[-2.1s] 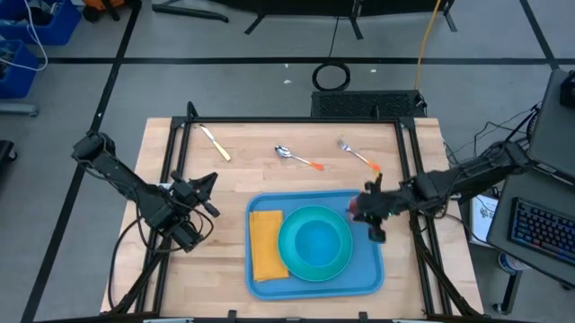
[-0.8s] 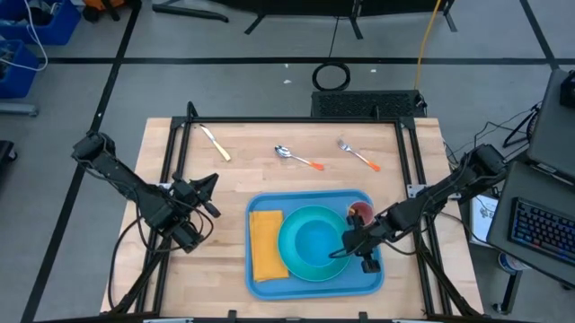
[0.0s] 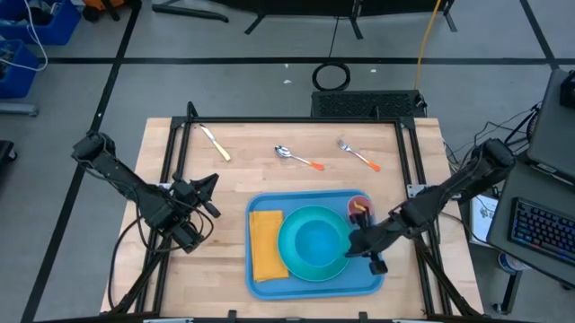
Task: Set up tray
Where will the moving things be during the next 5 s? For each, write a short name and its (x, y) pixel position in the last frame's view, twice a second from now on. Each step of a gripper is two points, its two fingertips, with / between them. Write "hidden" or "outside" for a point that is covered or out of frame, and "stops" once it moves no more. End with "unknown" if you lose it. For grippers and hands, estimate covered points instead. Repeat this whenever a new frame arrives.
green plate: (314, 243) (314, 243) (314, 243) (314, 243) (316, 243) (321, 247) (323, 248) stops
robot's right gripper: (347, 255)/(347, 255) (339, 263)/(339, 263) (343, 264)/(343, 264) (341, 261)/(341, 261) (344, 262)/(344, 262) (349, 262)/(349, 262) (353, 263)/(353, 263) (354, 267)/(354, 264) (346, 269)/(345, 262) (333, 236)/(332, 230) (327, 178)/(329, 173)

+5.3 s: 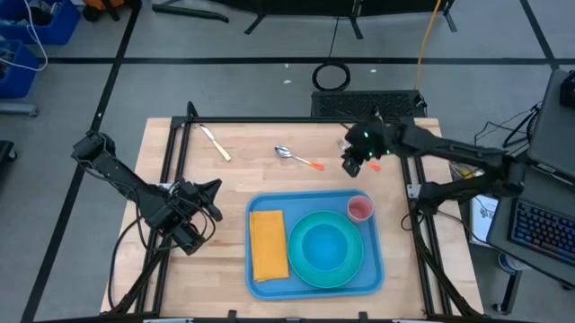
fork with orange handle: (358, 155) (358, 155) (358, 155) (358, 155) (358, 155) (358, 155) (359, 155) (359, 153) (357, 150) (348, 145) (331, 146)
robot's right gripper: (341, 156)/(344, 153) (349, 149)/(352, 146) (356, 153)/(359, 149) (356, 159)/(358, 154) (355, 159)/(359, 153) (356, 158)/(360, 153) (355, 159)/(358, 153) (357, 156)/(357, 155) (357, 154)/(357, 154) (348, 145)/(348, 145) (329, 143)/(329, 143)

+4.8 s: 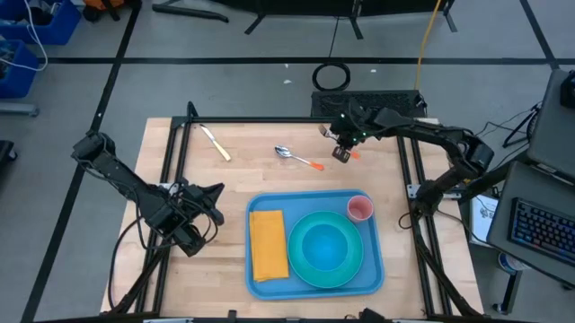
fork with orange handle: (339, 142) (319, 153) (299, 164) (279, 176) (282, 179) (283, 180) (277, 175) (273, 170) (271, 168) (270, 170) (266, 174)
robot's left gripper: (224, 183)/(225, 184) (227, 186)/(229, 188) (229, 187)/(230, 188) (232, 186)/(234, 188) (243, 174)/(244, 175) (246, 170)/(252, 177) (252, 166)/(260, 174) (256, 168)/(263, 175) (256, 168)/(263, 175) (257, 169)/(259, 171) (256, 172)/(257, 172)
robot's right gripper: (337, 142)/(337, 142) (316, 149)/(316, 149) (288, 163)/(288, 163) (277, 177)/(277, 177) (275, 183)/(275, 183) (273, 183)/(273, 183) (268, 174)/(268, 174) (265, 171)/(265, 171) (264, 169)/(264, 169) (262, 171)/(262, 171) (261, 175)/(262, 173)

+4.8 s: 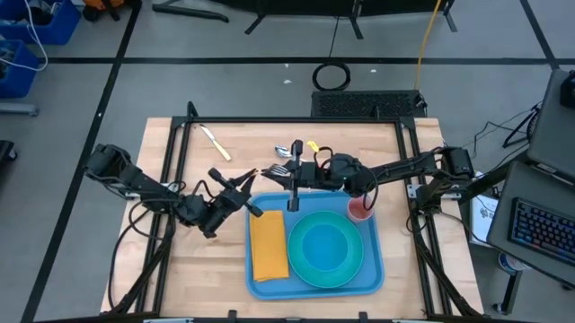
fork with orange handle: (269, 172) (262, 176) (251, 171) (233, 175) (245, 188) (257, 200) (264, 209) (263, 211) (263, 214) stops
robot's left gripper: (257, 170)/(257, 170) (252, 172)/(253, 173) (246, 173)/(246, 173) (244, 189)/(245, 189) (257, 209)/(257, 209) (264, 224)/(264, 224) (271, 236)/(271, 236) stops
robot's right gripper: (262, 173)/(262, 172) (261, 183)/(261, 178) (266, 192)/(266, 186) (281, 188)/(281, 182) (285, 180)/(285, 175) (289, 179)/(287, 169) (283, 188)/(280, 175) (267, 199)/(264, 186) (264, 201)/(260, 188) (258, 199)/(255, 189) (256, 191)/(256, 191)

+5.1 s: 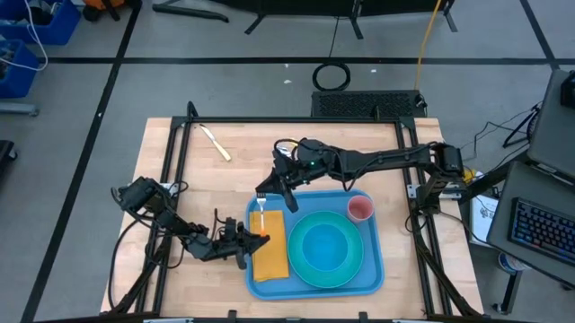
fork with orange handle: (262, 216) (264, 220) (265, 226) (267, 241) (259, 247) stops
robot's left gripper: (269, 238)/(269, 238) (269, 240)/(269, 241) (265, 244)/(265, 252) (249, 241)/(249, 258) (232, 232)/(236, 249) stops
robot's right gripper: (256, 190)/(256, 189) (258, 191)/(258, 191) (259, 193)/(259, 193) (259, 210)/(259, 209) (251, 218)/(251, 217) stops

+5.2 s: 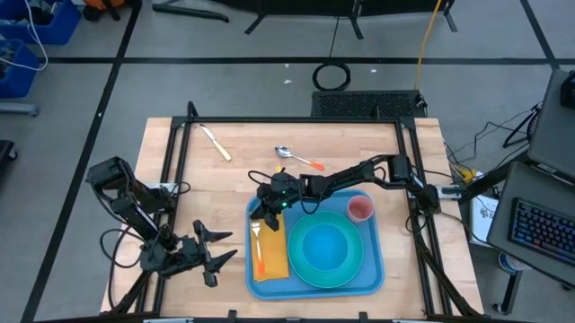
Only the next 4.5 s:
robot's right gripper: (251, 217)/(251, 217) (250, 217)/(250, 216) (250, 217)/(250, 213) (249, 218)/(249, 212) (244, 221)/(243, 215) (244, 228)/(242, 222) (254, 202)/(254, 196) (273, 178)/(274, 172) (291, 160)/(293, 155) (305, 147)/(306, 143)

